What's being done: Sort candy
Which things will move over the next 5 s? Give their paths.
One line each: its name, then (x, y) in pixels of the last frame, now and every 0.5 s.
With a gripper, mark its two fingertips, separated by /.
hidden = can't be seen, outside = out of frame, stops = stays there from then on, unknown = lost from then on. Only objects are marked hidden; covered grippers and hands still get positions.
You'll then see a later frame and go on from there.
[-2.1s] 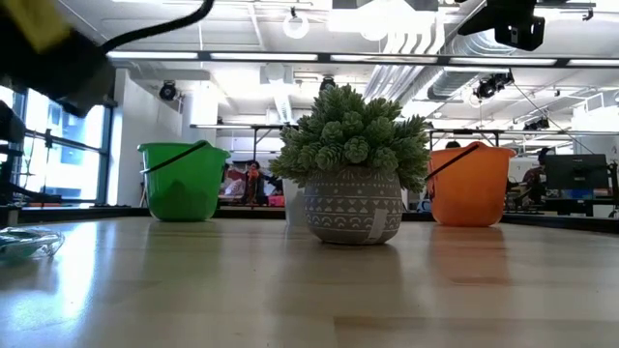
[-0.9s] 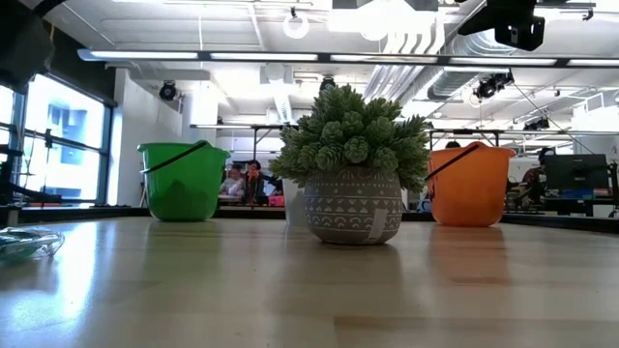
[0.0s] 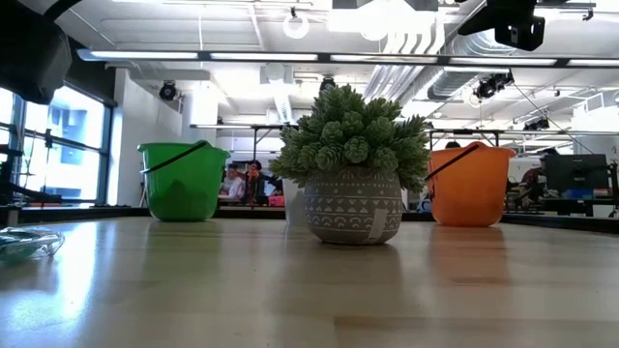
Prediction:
teal candy in clear wrapper: (21, 244) (27, 242) (76, 239) stops
red candy packet: hidden hidden (41, 113) (137, 34) (178, 24) (182, 60) (184, 100) hidden hidden hidden hidden
robot's left gripper: outside outside (62, 120)/(63, 119) outside (188, 8)/(189, 7) (188, 53)/(188, 53) (185, 98)/(186, 98) (191, 107)/(196, 107) (183, 106)/(193, 102) (122, 72)/(125, 51) outside

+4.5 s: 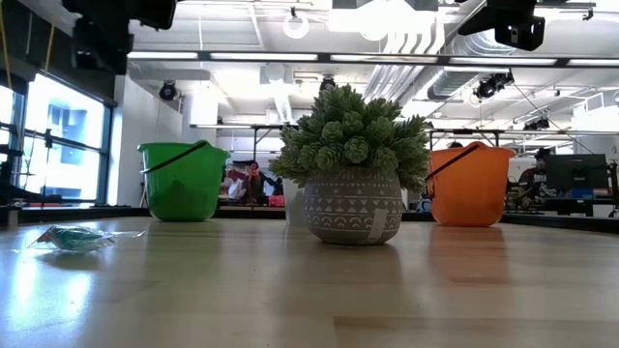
red candy packet: hidden hidden hidden hidden hidden (14, 67) (146, 42) (187, 69) hidden hidden hidden
robot's left gripper: (122, 72)/(125, 51) outside outside outside outside outside (164, 27)/(164, 27) (181, 66)/(181, 66) (158, 86)/(159, 87) (168, 98)/(172, 98) (108, 67)/(107, 57)

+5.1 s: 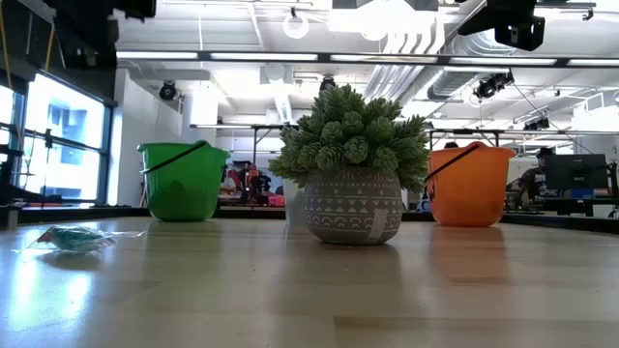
robot's left gripper: (107, 54)/(106, 41) outside outside outside outside outside outside outside outside outside outside

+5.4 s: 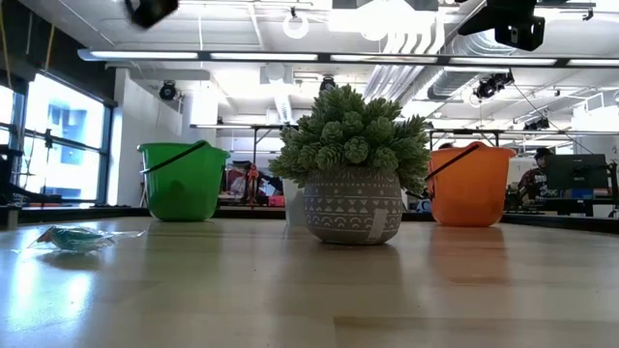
red candy packet: hidden hidden hidden (221, 42) (209, 41) (199, 45) (196, 52) hidden hidden hidden hidden
robot's left gripper: outside outside outside (225, 33)/(226, 33) (203, 45)/(204, 45) (195, 42)/(204, 40) (192, 49)/(201, 49) (187, 66)/(194, 64) (110, 60)/(104, 44) outside (51, 127)/(18, 97)

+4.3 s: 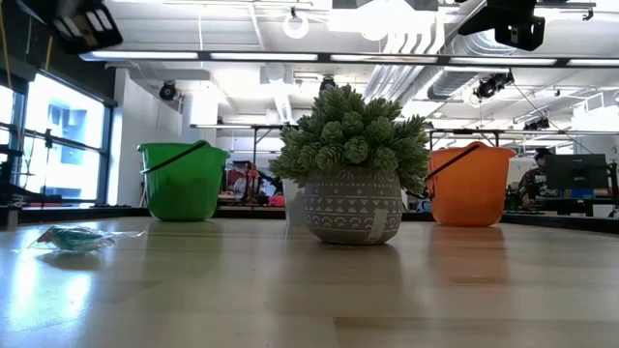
teal candy in clear wrapper: (76, 239) (76, 239) (76, 239) (80, 237) (94, 229) (89, 231) hidden hidden hidden hidden hidden
robot's left gripper: (49, 16)/outside (73, 98)/(53, 72) (47, 158)/outside (85, 200)/(37, 203) (105, 250)/(74, 262) (111, 193)/(110, 193) outside outside outside outside outside
robot's right gripper: (458, 2)/(461, 31) (458, 2)/(461, 31) (458, 2)/(461, 31) (458, 2)/(461, 31) (458, 2)/(461, 31) (458, 2)/(461, 31) (458, 2)/(461, 31) (440, 17)/(447, 40) outside/(421, 21) outside outside

